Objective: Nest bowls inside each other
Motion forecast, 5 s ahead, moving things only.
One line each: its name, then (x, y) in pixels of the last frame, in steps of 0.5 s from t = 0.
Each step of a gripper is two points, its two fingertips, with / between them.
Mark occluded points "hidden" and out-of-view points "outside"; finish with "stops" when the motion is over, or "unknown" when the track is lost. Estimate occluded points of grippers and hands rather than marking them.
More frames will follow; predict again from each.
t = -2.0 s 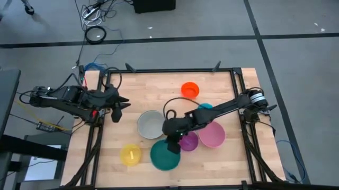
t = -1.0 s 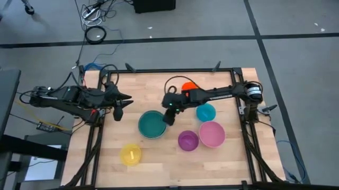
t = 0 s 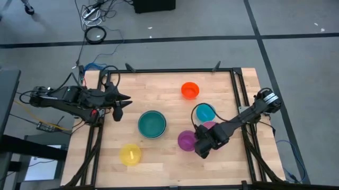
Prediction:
pink bowl: (212, 134) (213, 135) (210, 134) (181, 128) (153, 126) stops
robot's left gripper: (131, 98)/(132, 102) (131, 98)/(132, 102) (130, 97)/(132, 101) (131, 97)/(132, 100) (131, 97)/(132, 100) (131, 97)/(132, 100) (131, 99)/(133, 103) (119, 127)/(119, 130) (120, 144)/(119, 149) (122, 146)/(123, 150) (124, 146)/(125, 150)
robot's right gripper: (205, 145)/(209, 139) (204, 146)/(208, 142) (204, 147)/(204, 147) (160, 131)/(160, 131) (157, 135)/(158, 131) (154, 132)/(155, 128) (158, 137)/(159, 134) (177, 126)/(178, 123) (199, 126)/(201, 123) (200, 129)/(203, 126) (200, 129)/(202, 126)

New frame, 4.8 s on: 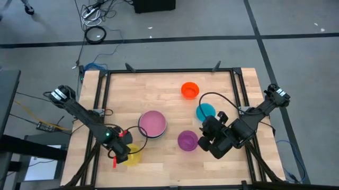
yellow bowl: (130, 155) (128, 158) (142, 132) (147, 127) (152, 125) (153, 124) (153, 124) (153, 124) (153, 124) (153, 124) hidden
orange bowl: (190, 90) (190, 90) (190, 90) (190, 90) (190, 90) (190, 90) (190, 90) (183, 93) (173, 97) (158, 117) (153, 123)
robot's left gripper: (123, 146)/(124, 150) (125, 149)/(125, 149) (137, 122)/(137, 122) (148, 113)/(149, 115) (150, 111)/(152, 116) (153, 105)/(153, 111) (136, 97)/(137, 104) (135, 96)/(136, 102) (132, 92)/(134, 98) stops
robot's right gripper: (200, 129)/(202, 126) (200, 129)/(202, 126) (198, 124)/(201, 121) (194, 117)/(197, 114) (193, 115)/(196, 112) (185, 91)/(188, 90) (181, 96)/(184, 94) (183, 98)/(183, 97) (164, 109)/(164, 109) (150, 128)/(150, 128) (154, 129)/(155, 124)

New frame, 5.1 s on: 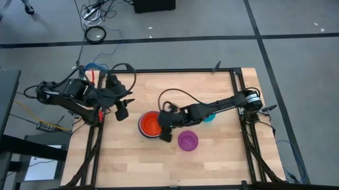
light blue bowl: (206, 112) (206, 112) (206, 112) (208, 111) (160, 116) (157, 119) (153, 123) stops
purple bowl: (188, 140) (188, 140) (188, 140) (188, 140) (188, 140) (188, 140) (188, 140) (188, 140) (188, 140) (186, 138) (180, 134)
robot's right gripper: (158, 127)/(160, 122) (198, 125)/(201, 121) (199, 121)/(202, 118) (201, 119)/(202, 118) (157, 127)/(157, 127) (150, 131)/(150, 130) (149, 133)/(150, 128) (184, 142)/(186, 137) (185, 155)/(186, 151) (185, 149)/(186, 145) (177, 144)/(177, 144)

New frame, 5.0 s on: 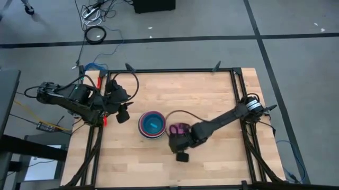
purple bowl: (180, 134) (154, 121) stops
robot's left gripper: (131, 96)/(133, 102) (130, 94)/(132, 99) (126, 91)/(128, 96) (126, 91)/(128, 96) (126, 91)/(128, 97) (126, 91)/(128, 97) (125, 88)/(127, 94) (106, 60)/(108, 68) (90, 66)/(91, 73) (90, 73)/(91, 79) (115, 89)/(116, 94)
robot's right gripper: (177, 144)/(177, 144) (149, 127)/(149, 127) (151, 134)/(151, 130) (151, 135)/(152, 131) (145, 132)/(146, 128) (149, 135)/(150, 132) (152, 139)/(152, 135) (195, 109)/(194, 105) (234, 98)/(233, 94) (237, 102)/(236, 98) (218, 111)/(218, 108)

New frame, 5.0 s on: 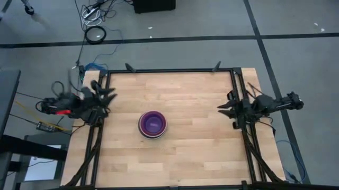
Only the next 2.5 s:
robot's left gripper: (115, 89)/(116, 94) (128, 99)/(130, 103) (126, 94)/(129, 98) stops
robot's right gripper: (218, 111)/(218, 108) (212, 110)/(212, 107) stops

